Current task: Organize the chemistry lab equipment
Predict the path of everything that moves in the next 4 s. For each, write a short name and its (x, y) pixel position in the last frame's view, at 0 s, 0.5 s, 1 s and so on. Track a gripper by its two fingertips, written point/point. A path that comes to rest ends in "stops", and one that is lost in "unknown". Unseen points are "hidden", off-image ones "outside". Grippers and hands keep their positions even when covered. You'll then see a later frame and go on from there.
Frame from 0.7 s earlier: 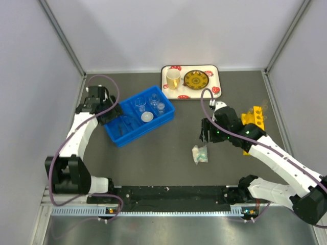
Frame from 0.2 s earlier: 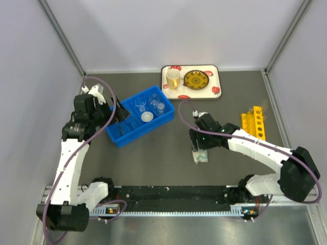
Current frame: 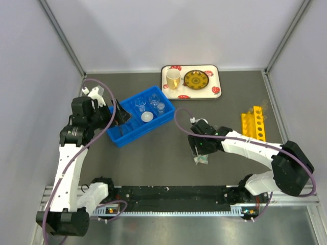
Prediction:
small clear plastic bag with white and green contents: (200, 154) (197, 155) (161, 129) (133, 119) (119, 116) hidden (119, 132) stops
robot's left gripper: (116, 120)/(130, 116) (119, 123)/(133, 120) (112, 124)/(127, 121) (108, 119)/(123, 115) (110, 119)/(124, 115) (112, 121)/(126, 117) (112, 120)/(126, 116) (107, 116)/(124, 113) (108, 106)/(124, 104)
robot's right gripper: (194, 155)/(206, 151) (197, 153)/(197, 153) (160, 125)/(160, 125) (130, 120)/(130, 120) (116, 119)/(116, 119) (113, 126)/(114, 126) (109, 127)/(115, 125) (127, 105)/(136, 102) (171, 79)/(191, 73)

